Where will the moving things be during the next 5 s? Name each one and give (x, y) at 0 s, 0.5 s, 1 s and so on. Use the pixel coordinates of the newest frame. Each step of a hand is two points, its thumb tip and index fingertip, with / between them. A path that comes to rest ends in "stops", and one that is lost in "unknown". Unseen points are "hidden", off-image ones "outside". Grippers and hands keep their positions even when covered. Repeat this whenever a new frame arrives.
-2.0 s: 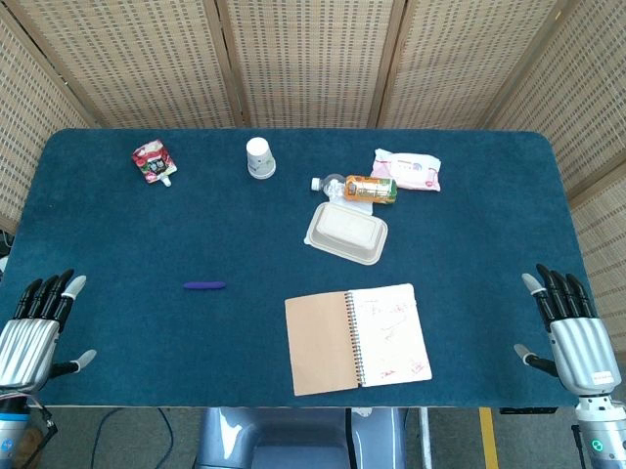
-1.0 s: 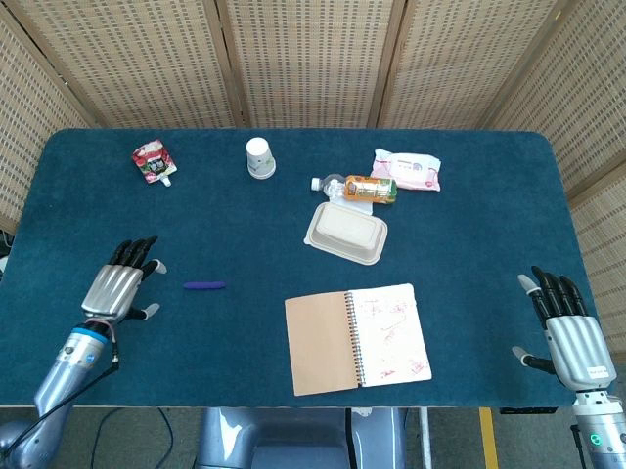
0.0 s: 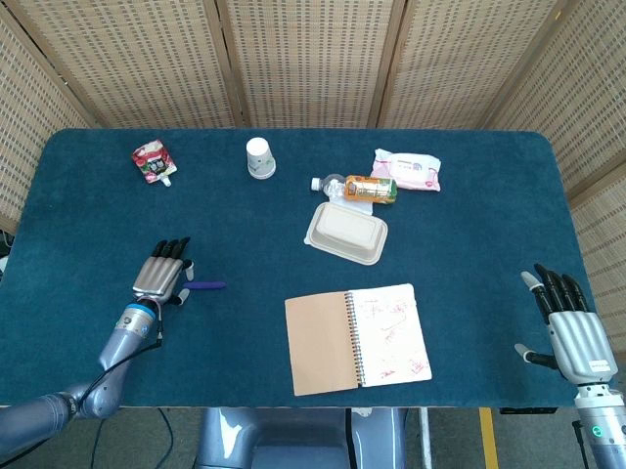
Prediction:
purple clay stick: (204, 285) (204, 285) (204, 286) (203, 287) (203, 286) (201, 284) (204, 277) (237, 273) (300, 276) (326, 279) (335, 284)
left robot hand: (188, 291)/(191, 278) (192, 291)/(195, 279) (192, 291)/(194, 282) (191, 292)/(193, 282) (190, 290)/(192, 282) (188, 288)/(189, 279) (192, 283)/(193, 274) (227, 281)/(227, 271) (291, 284)/(291, 274) (315, 286)/(316, 277) (324, 290)/(325, 280)
right robot hand: (516, 346)/(522, 274) (515, 346)/(521, 274) (515, 346)/(521, 274) (515, 346)/(521, 274) (515, 346)/(521, 274) (515, 346)/(521, 274) (512, 346)/(518, 274) (496, 340)/(500, 269) (455, 320)/(448, 257) (408, 302)/(396, 260) (375, 296)/(364, 270)

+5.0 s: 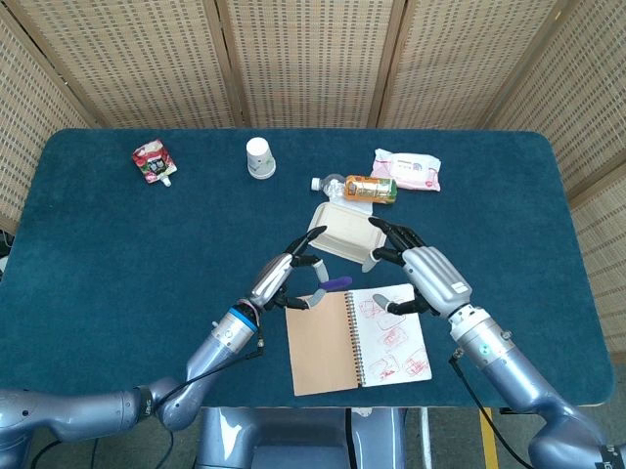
right robot hand: (375, 296)/(364, 270) (364, 295)/(354, 277) (357, 298)/(348, 282) (356, 297)/(348, 285) (349, 297)/(342, 287) (347, 297)/(339, 286) (347, 297)/(339, 285) (349, 297)/(342, 286) stops

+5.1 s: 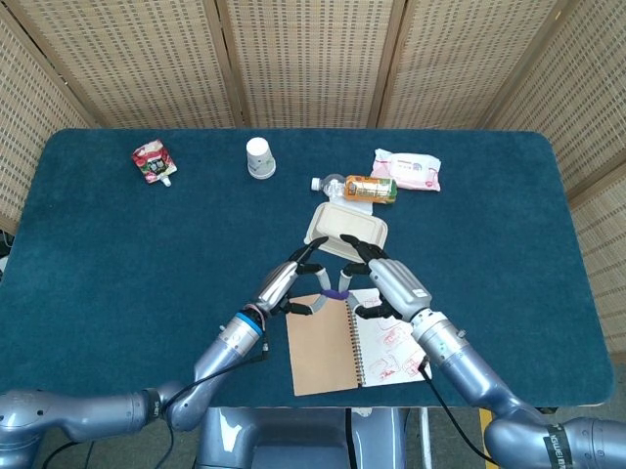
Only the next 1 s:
purple clay stick: (335, 294) (335, 287) (362, 273)
left robot hand: (325, 297)/(327, 288) (316, 287)/(317, 281) (263, 252)/(264, 246)
right robot hand: (348, 296)/(342, 290) (357, 287)/(349, 284) (389, 267)/(379, 270)

